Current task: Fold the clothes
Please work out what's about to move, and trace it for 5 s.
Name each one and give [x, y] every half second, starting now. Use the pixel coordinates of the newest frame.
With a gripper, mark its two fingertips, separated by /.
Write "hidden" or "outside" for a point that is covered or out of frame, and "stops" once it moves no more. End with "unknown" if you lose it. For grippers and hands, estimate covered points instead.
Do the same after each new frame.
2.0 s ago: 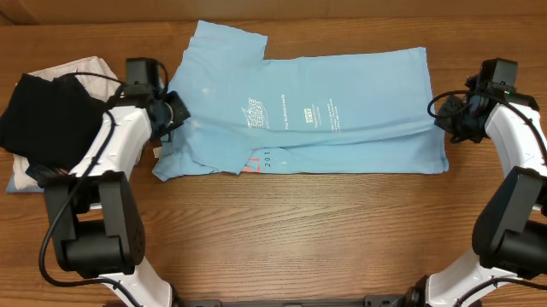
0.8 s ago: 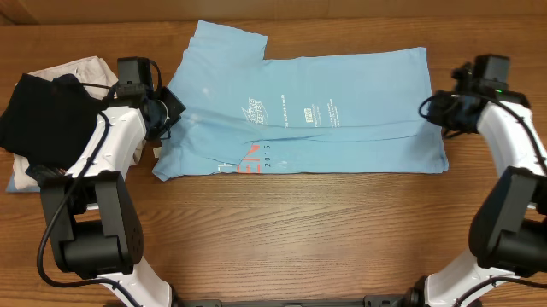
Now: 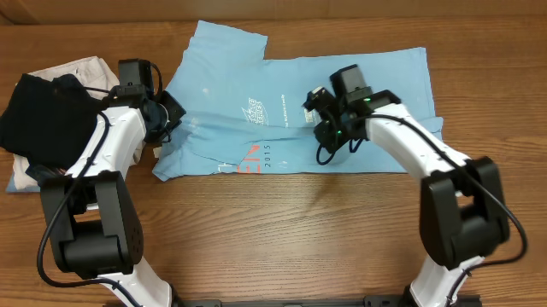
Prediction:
light blue printed T-shirt: [296, 111] [296, 111] [296, 111] [296, 110] [296, 108] [296, 108] [296, 108] [296, 108] [296, 108] [291, 114] [287, 133]
robot's left gripper: [174, 121]/[174, 121] [174, 121]/[174, 121] [174, 122]/[174, 122] [172, 120]/[173, 120] [172, 115]/[172, 115] [171, 109]/[171, 109] [167, 105]/[169, 104] [177, 129]/[186, 122] [184, 159]/[202, 155] [168, 172]/[186, 165] [166, 212]/[189, 203]
robot's right gripper: [319, 140]/[325, 134] [309, 138]/[318, 130] [310, 137]/[313, 134] [312, 128]/[312, 128] [313, 127]/[314, 126] [313, 123]/[313, 123] [321, 108]/[322, 107] [393, 140]/[397, 141] [401, 160]/[407, 161] [415, 158]/[425, 162] [414, 194]/[420, 196]

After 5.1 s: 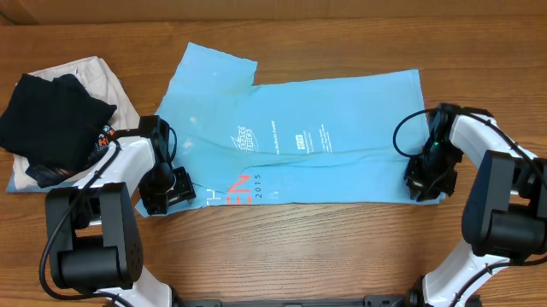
light blue printed T-shirt: [286, 137] [291, 149] stops
robot's left gripper: [166, 213]/[189, 204] [161, 222]/[186, 213] [157, 212]/[183, 201] [152, 130]/[187, 118] [163, 83]/[192, 75] [174, 87]/[194, 82] [188, 94]/[188, 94] [186, 97]/[186, 97] stops
robot's right gripper: [413, 198]/[418, 200] [431, 214]/[434, 216] [445, 187]/[450, 190] [409, 135]/[440, 149] [405, 137]/[432, 149] [410, 139]/[429, 148] [430, 113]/[442, 117] [414, 87]/[437, 93] [409, 89]/[431, 95] [412, 86]/[431, 91] [422, 91]/[423, 91]

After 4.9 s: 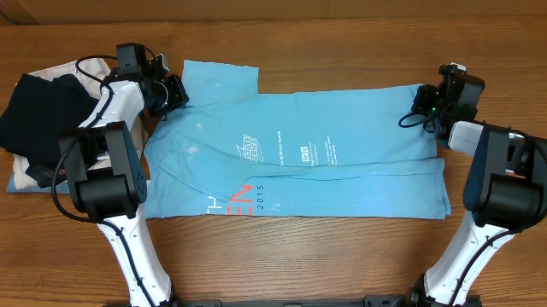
light blue printed T-shirt: [291, 149] [292, 155] [293, 160] [293, 166] [294, 172] [294, 178] stops
robot's left gripper: [187, 99]/[187, 99] [188, 98]/[188, 98] [176, 91]/[176, 91] [162, 120]/[163, 120] [156, 151]/[157, 151] [163, 183]/[164, 183] [163, 194]/[164, 194] [155, 196]/[166, 190] [162, 183]/[173, 177] [167, 182]/[179, 176] [167, 182]/[179, 176]
robot's right gripper: [420, 90]/[424, 92] [426, 94]/[426, 94] [453, 96]/[454, 96] [453, 135]/[453, 135] [452, 158]/[453, 158] [459, 170]/[460, 170] [456, 182]/[456, 182] [455, 182]/[455, 182] [455, 182]/[455, 182] [449, 180]/[461, 188] [436, 170]/[458, 185]

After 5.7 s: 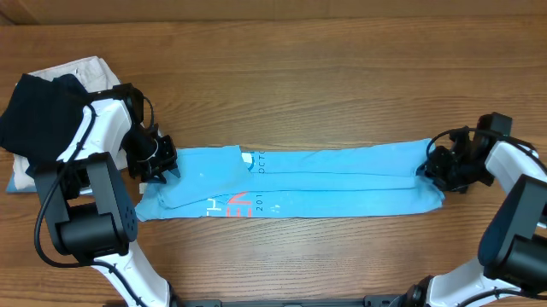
light blue printed T-shirt: [291, 181] [300, 180] [308, 179] [304, 179] [295, 179] stops
robot's left gripper: [167, 182]/[179, 176] [175, 174]/[188, 167] [181, 160]/[194, 153] [182, 165]/[194, 158] [182, 167]/[194, 159] [182, 167]/[194, 160] [182, 172]/[196, 164] [185, 174]/[199, 167] [184, 176]/[200, 168] [185, 178]/[205, 172] [195, 184]/[217, 179]
robot's right gripper: [417, 172]/[426, 178] [429, 174]/[430, 175] [477, 155]/[477, 156] [377, 158]/[378, 158] [334, 163]/[335, 163] [323, 162]/[337, 161] [326, 164]/[342, 162] [330, 184]/[345, 182] [306, 204]/[316, 199] [315, 185]/[328, 181] [317, 184]/[330, 180]

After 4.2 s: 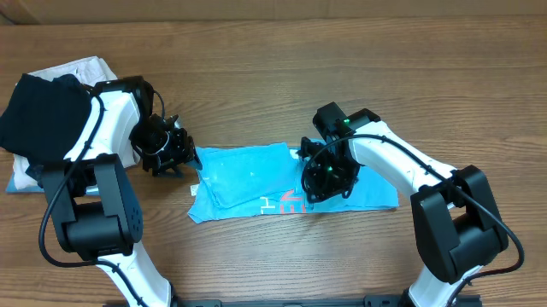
light blue printed T-shirt: [293, 179] [293, 179] [294, 179] [278, 174] [228, 158] [244, 165] [248, 169] [248, 168] [244, 166] stops
robot's left gripper: [183, 176]/[201, 168] [189, 187]/[210, 181] [204, 182]/[225, 180] [212, 187]/[212, 187] [152, 124]/[153, 124] [237, 143]/[237, 143] [257, 152]/[259, 152] [259, 154]/[274, 155] [222, 133]/[242, 135] [183, 115]/[206, 112] [189, 145]/[211, 144]
robot's right gripper: [311, 201]/[323, 196] [316, 184]/[329, 180] [318, 183]/[331, 180] [324, 180]/[336, 177] [359, 152]/[372, 152] [359, 154]/[372, 154] [360, 156]/[373, 156] [360, 156]/[373, 156] [328, 167]/[343, 166] [271, 183]/[291, 169] [250, 188]/[267, 173]

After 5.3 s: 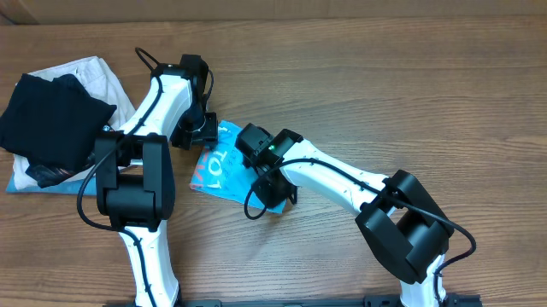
light blue printed T-shirt: [242, 166] [265, 177] [280, 164] [280, 164] [281, 164] [281, 164] [282, 164] [277, 159] [268, 152] [256, 146] [245, 140]
robot's left gripper: [189, 148]/[210, 147] [189, 165]/[204, 165] [212, 119]/[229, 119] [244, 109]/[266, 117] [259, 104]/[282, 119] [264, 117]/[285, 131] [280, 126]/[289, 133] [284, 129]/[285, 129] [220, 117]/[220, 117] [194, 124]/[221, 115] [206, 115]/[227, 110]
robot's right gripper: [275, 197]/[276, 196] [309, 190]/[314, 187] [337, 144]/[356, 139] [338, 139]/[362, 139] [337, 145]/[362, 145] stops

